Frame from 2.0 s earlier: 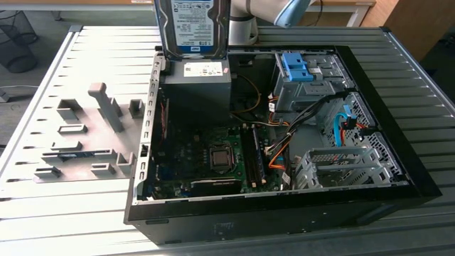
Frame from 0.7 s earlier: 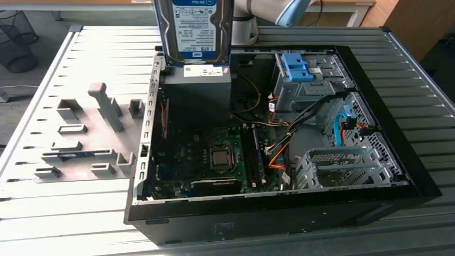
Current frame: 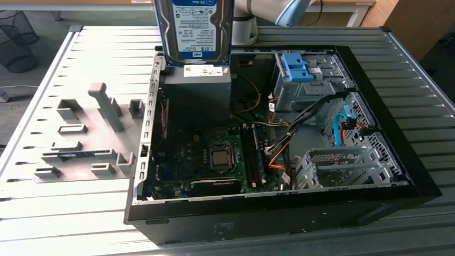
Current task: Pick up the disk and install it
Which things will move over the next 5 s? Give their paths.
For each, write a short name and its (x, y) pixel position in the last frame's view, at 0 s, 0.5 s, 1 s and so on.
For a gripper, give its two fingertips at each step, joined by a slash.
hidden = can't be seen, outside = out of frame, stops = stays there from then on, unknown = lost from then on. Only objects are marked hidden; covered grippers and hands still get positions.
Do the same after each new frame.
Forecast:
hard disk in blue caddy: (194, 24) (195, 24) (195, 25) (196, 26) (197, 27) (197, 29) (203, 29) (211, 29) (218, 29) (222, 29) (227, 29)
gripper: outside outside outside outside/(176, 0) outside/(176, 4) outside/(177, 5) outside/(185, 5) outside/(194, 5) outside/(201, 5) outside/(205, 5) outside/(209, 5)

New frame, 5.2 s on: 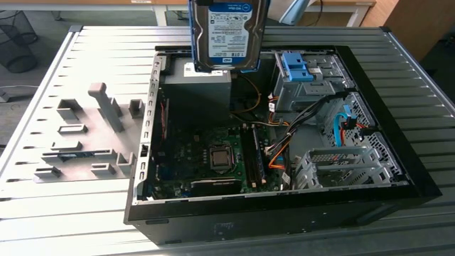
hard disk in blue caddy: (228, 28) (230, 31) (231, 34) (233, 36) (236, 36) (241, 37) (243, 42) (244, 46) (245, 48) (245, 49) (246, 51)
gripper: outside/(211, 5) outside/(212, 7) (212, 2)/(213, 12) (212, 4)/(213, 15) (218, 5)/(219, 15) (222, 5)/(224, 16) (223, 9)/(224, 20) (224, 15)/(225, 26) (224, 19)/(226, 31) stops

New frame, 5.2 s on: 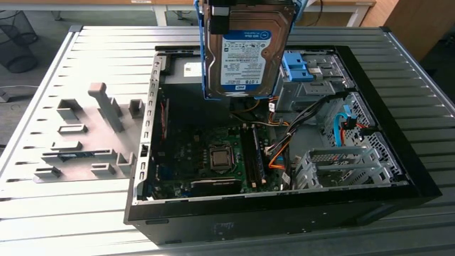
hard disk in blue caddy: (246, 52) (246, 55) (247, 59) (248, 63) (249, 67) (251, 68) (256, 68) (260, 68) (264, 72) (268, 79) (271, 85)
gripper: (225, 21)/(226, 32) (225, 23)/(227, 35) (226, 28)/(228, 40) (227, 31)/(230, 44) (227, 36)/(229, 49) (226, 37)/(229, 51) (227, 37)/(230, 51) (235, 37)/(238, 51) (244, 38)/(248, 51) (245, 43)/(249, 57) (248, 54)/(252, 69)

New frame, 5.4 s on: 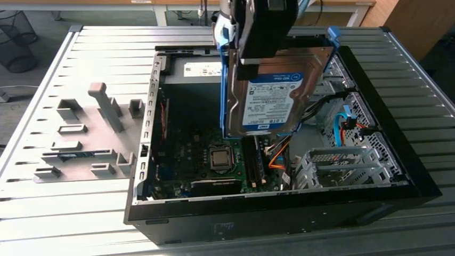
hard disk in blue caddy: (274, 90) (285, 92) (296, 94) (306, 96) (310, 98) (312, 102) (316, 107) (325, 108) (331, 107) (331, 107) (335, 110)
gripper: (250, 59)/(254, 75) (261, 62)/(266, 78) (274, 64)/(280, 80) (283, 67)/(290, 83) (284, 69)/(291, 84) (286, 75)/(293, 92) (291, 79)/(298, 96) (303, 80)/(311, 97) (305, 80)/(313, 97) (305, 80)/(313, 97) (307, 83)/(315, 100)

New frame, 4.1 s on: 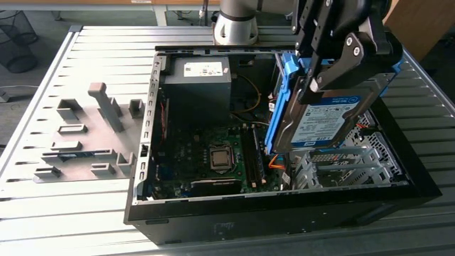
hard disk in blue caddy: (331, 107) (332, 108) (336, 110) (349, 113) (361, 115) (370, 117) (376, 118) (377, 120) (376, 122) (374, 123) (372, 124)
gripper: (305, 80)/(313, 97) (305, 80)/(313, 97) (309, 84)/(316, 101) (324, 86)/(333, 103) (338, 89)/(347, 106) (350, 91)/(360, 108) (358, 93)/(368, 109) (358, 95)/(368, 111) (358, 98)/(367, 114) (356, 99)/(365, 115) (355, 100)/(364, 116)

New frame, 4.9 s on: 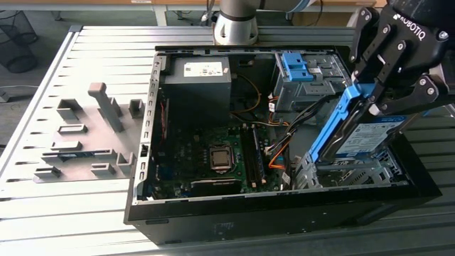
hard disk in blue caddy: (373, 124) (372, 125) (370, 127) (370, 127) (353, 148) (336, 169) stops
gripper: (355, 100)/(364, 115) (354, 101)/(363, 117) (353, 104)/(361, 120) (353, 104)/(361, 120) (353, 104)/(362, 120) (349, 102)/(362, 126) (347, 109)/(357, 128) (347, 119)/(351, 126) (346, 127)/(346, 127) (344, 130)/(344, 130) (344, 130)/(344, 131)

